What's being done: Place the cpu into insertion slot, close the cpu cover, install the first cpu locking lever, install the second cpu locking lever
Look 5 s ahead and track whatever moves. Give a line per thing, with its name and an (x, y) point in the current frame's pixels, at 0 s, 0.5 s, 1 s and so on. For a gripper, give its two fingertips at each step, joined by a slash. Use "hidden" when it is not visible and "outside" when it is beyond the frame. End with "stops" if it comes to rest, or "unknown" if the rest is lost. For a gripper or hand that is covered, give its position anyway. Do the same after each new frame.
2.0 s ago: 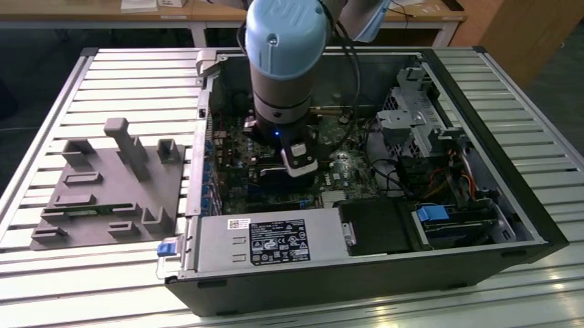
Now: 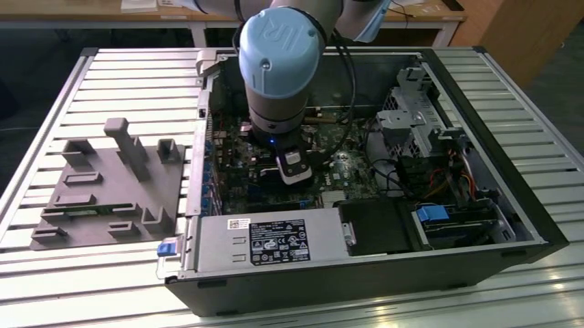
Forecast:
gripper: (277, 156)/(277, 156) (277, 155)/(277, 155) (277, 156)/(277, 156) (276, 155)/(276, 155) (275, 154)/(275, 154) (275, 155)/(275, 155) (275, 153)/(275, 153) (279, 152)/(279, 152) (286, 151)/(286, 151) (295, 151)/(295, 151) (295, 152)/(295, 152)

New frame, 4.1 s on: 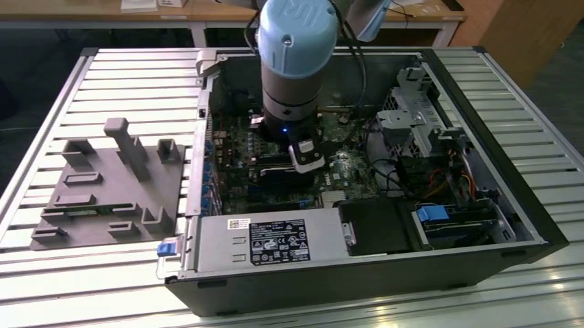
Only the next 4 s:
gripper: (287, 151)/(287, 151) (295, 151)/(295, 151) (295, 152)/(295, 152) (295, 149)/(295, 149) (294, 145)/(294, 145) (294, 141)/(294, 141) stops

